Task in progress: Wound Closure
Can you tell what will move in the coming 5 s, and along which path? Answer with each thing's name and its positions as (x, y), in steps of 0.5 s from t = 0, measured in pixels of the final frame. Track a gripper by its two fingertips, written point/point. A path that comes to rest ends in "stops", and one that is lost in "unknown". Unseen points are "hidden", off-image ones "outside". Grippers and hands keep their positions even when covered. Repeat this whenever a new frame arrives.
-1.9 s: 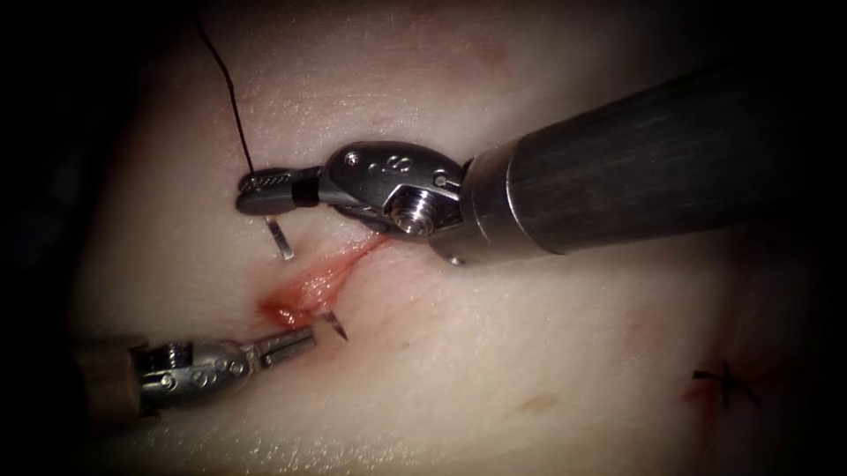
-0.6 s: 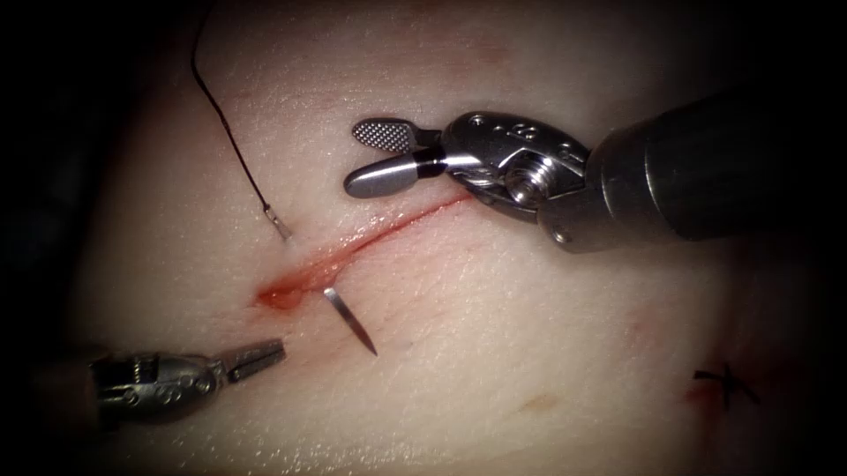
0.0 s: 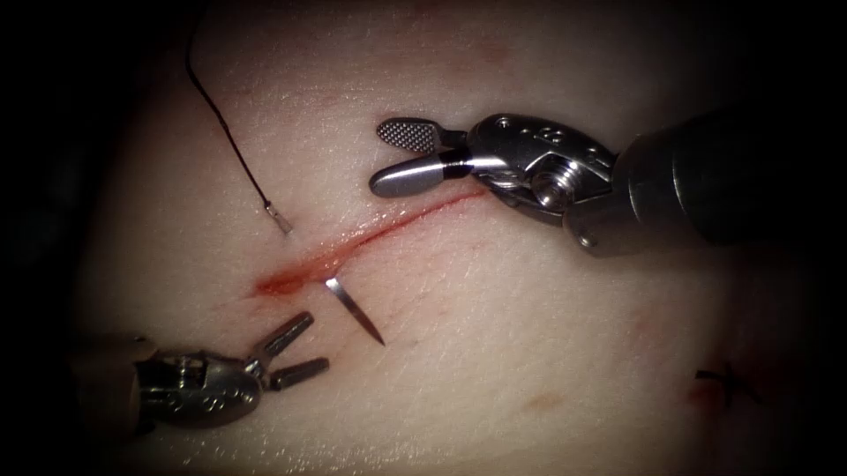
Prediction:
curved suture needle: (320, 271) (320, 270) (320, 268) (314, 260) (326, 301) (315, 356) (316, 407) (301, 341) (290, 281) (311, 278) (327, 276)
black suture thread: (210, 100) (209, 100) (208, 100) (206, 97) (200, 116) (242, 136) (304, 155) (282, 143) (266, 151) stops
left gripper: (310, 317)/(327, 364) (331, 286)/(351, 331) (347, 267)/(365, 319) (368, 276)/(377, 295) (379, 321)/(388, 342) (367, 382)/(375, 406) (364, 448)/(369, 464) (358, 398)/(363, 423) (354, 332)/(359, 357) (372, 334)/(375, 358) (386, 335)/(388, 359)
right gripper: (379, 130)/(371, 185) (377, 141)/(369, 197) (375, 145)/(368, 201) (373, 145)/(367, 202) (371, 140)/(364, 198) (380, 155)/(377, 164) (378, 204)/(375, 212) (372, 230)/(364, 262) (365, 216)/(358, 251) (364, 209)/(360, 242) (338, 225)/(338, 255)

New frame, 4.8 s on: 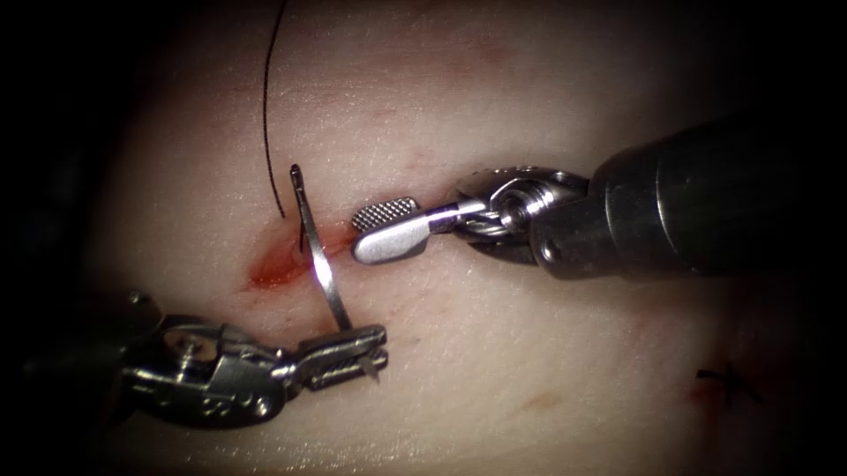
curved suture needle: (324, 275) (332, 277) (332, 278) (340, 282) (336, 284) (335, 285) (346, 281) (340, 273) (334, 265) (316, 241) (299, 227)
left gripper: (384, 335)/(386, 358) (389, 336)/(391, 359) (392, 335)/(393, 358) (397, 337)/(398, 360) (393, 340)/(395, 363) (372, 341)/(376, 367) (300, 326)/(311, 366) (304, 292)/(312, 321) (308, 258)/(313, 275) (310, 258)/(312, 271) (304, 282)/(307, 295)
right gripper: (353, 221)/(353, 251) (315, 232)/(315, 261) (296, 239)/(299, 268) (307, 246)/(314, 275) (299, 255)/(303, 274) (295, 255)/(296, 268) (303, 227)/(303, 242) (299, 212)/(298, 232) (294, 198)/(293, 221) (277, 182)/(277, 210) (262, 173)/(263, 200)

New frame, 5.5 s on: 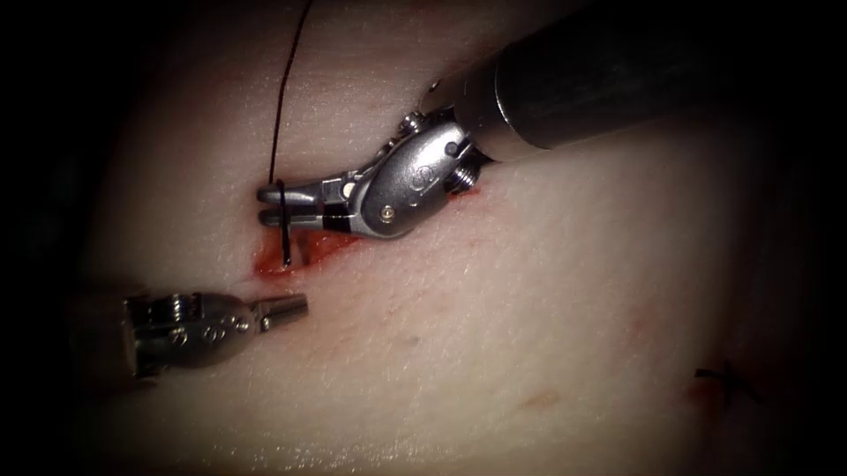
curved suture needle: (292, 231) (288, 212) (287, 239) (294, 230) (298, 237) (303, 245) (298, 251) (310, 266) (315, 278) (309, 288) (306, 300)
black suture thread: (275, 148) (277, 139) (278, 152) (283, 143) (289, 134) (295, 126) (295, 124) (300, 135) (301, 141) (297, 145) (295, 151)
left gripper: (304, 299)/(307, 312) (306, 305)/(308, 319) (299, 315)/(302, 327) (303, 319)/(306, 331) (303, 327)/(306, 340) (303, 336)/(306, 349) (303, 345)/(306, 358) (303, 354)/(306, 367) (301, 361)/(305, 374) (299, 367)/(303, 380) (298, 375)/(302, 389)
right gripper: (259, 193)/(261, 217) (251, 169)/(253, 193) (257, 204)/(258, 223) (263, 196)/(263, 218) (266, 193)/(265, 213) (269, 190)/(266, 208) (263, 189)/(261, 208) (279, 210)/(276, 227) (286, 226)/(282, 242) (279, 242)/(275, 258) (274, 261)/(270, 275)

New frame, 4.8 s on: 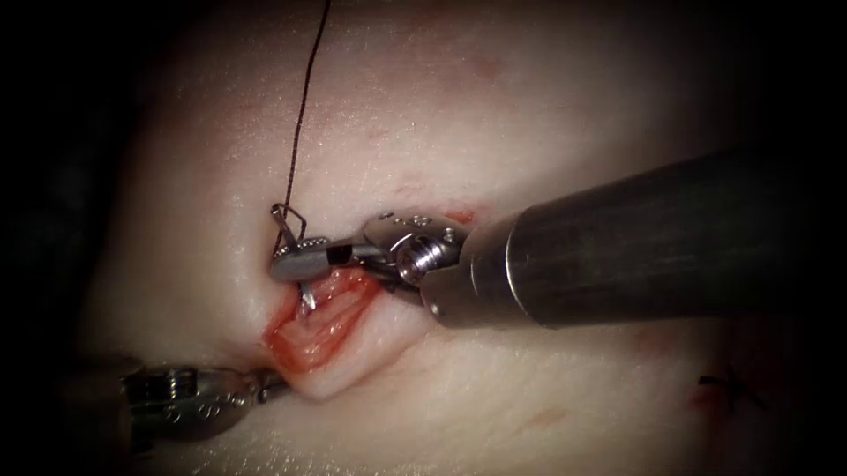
curved suture needle: (306, 297) (306, 304) (306, 311) (307, 318) (311, 325) (316, 332) (315, 341) (315, 332) (312, 300) (316, 289) (318, 288)
black suture thread: (295, 149) (295, 153) (294, 156) (294, 159) (298, 163) (302, 165) (304, 170) (307, 165) (310, 148) (315, 143) (317, 142)
left gripper: (298, 373)/(302, 386) (299, 379)/(302, 392) (300, 386)/(303, 398) (301, 392)/(303, 404) (302, 397)/(304, 409) (302, 398)/(304, 410) (299, 402)/(302, 414) (293, 409)/(296, 422) (277, 427)/(281, 443) (305, 386)/(310, 401) (339, 374)/(344, 396)
right gripper: (274, 257)/(270, 271) (274, 267)/(270, 281) (274, 277)/(271, 291) (275, 287)/(272, 300) (278, 295)/(275, 308) (282, 300)/(279, 313) (282, 310)/(280, 324) (282, 302)/(279, 315) (279, 271)/(277, 284) (284, 260)/(282, 273) (287, 257)/(284, 270)

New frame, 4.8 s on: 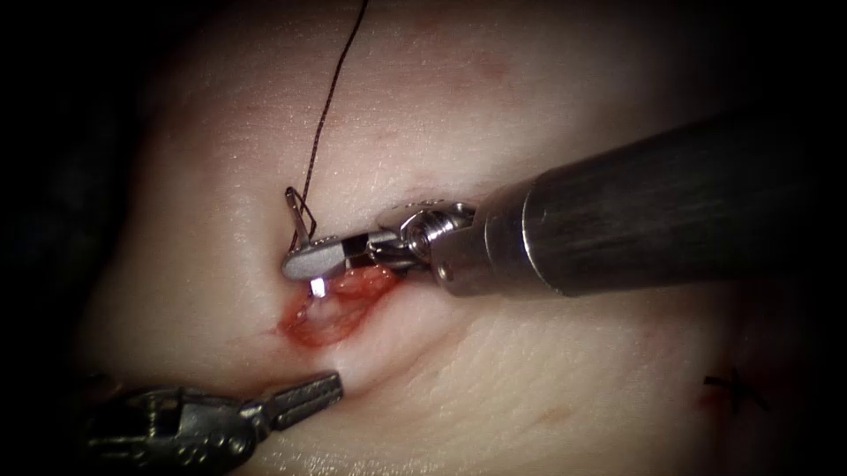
curved suture needle: (318, 287) (319, 289) (323, 289) (321, 289) (319, 289) (322, 286) (322, 283) (320, 286) (324, 287) (306, 300) (301, 306)
black suture thread: (316, 141) (317, 142) (319, 143) (317, 143) (316, 143) (319, 141) (319, 141) (315, 143) (319, 143) (290, 152) (280, 155)
left gripper: (337, 378)/(341, 394) (340, 369)/(347, 399) (356, 373)/(361, 397) (364, 375)/(367, 398) (361, 367)/(363, 399) (365, 360)/(368, 394) (365, 354)/(368, 390) (364, 360)/(367, 395) (361, 361)/(363, 395) (369, 366)/(371, 399) (371, 371)/(373, 405)
right gripper: (286, 257)/(283, 270) (288, 258)/(285, 272) (290, 258)/(287, 271) (288, 257)/(285, 270) (287, 256)/(284, 269) (291, 250)/(288, 263) (290, 249)/(287, 262) (287, 253)/(285, 266) (291, 251)/(288, 263) (265, 267)/(263, 279) (259, 274)/(258, 286)

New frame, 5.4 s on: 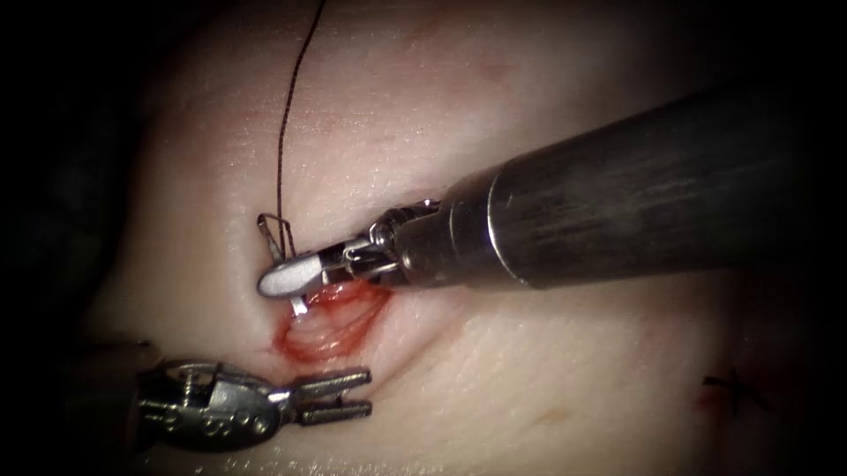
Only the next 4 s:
curved suture needle: (302, 309) (312, 336) (310, 317) (307, 299) (304, 284) (304, 283) (306, 279) (303, 299) (301, 319)
black suture thread: (281, 157) (279, 164) (293, 166) (308, 169) (319, 171) (319, 171) (319, 169) (343, 182) (367, 194)
left gripper: (369, 376)/(371, 410) (361, 352)/(353, 390) (337, 327)/(336, 372) (312, 302)/(319, 353) (294, 284)/(307, 342) (295, 317)/(310, 374) (328, 297)/(343, 352) (329, 324)/(339, 366) (329, 350)/(334, 379)
right gripper: (259, 278)/(258, 290) (271, 307)/(273, 319) (305, 285)/(312, 300) (339, 264)/(351, 281) (376, 245)/(393, 263) (386, 204)/(405, 242) (393, 238)/(402, 275) (385, 264)/(390, 289) (377, 291)/(378, 304)

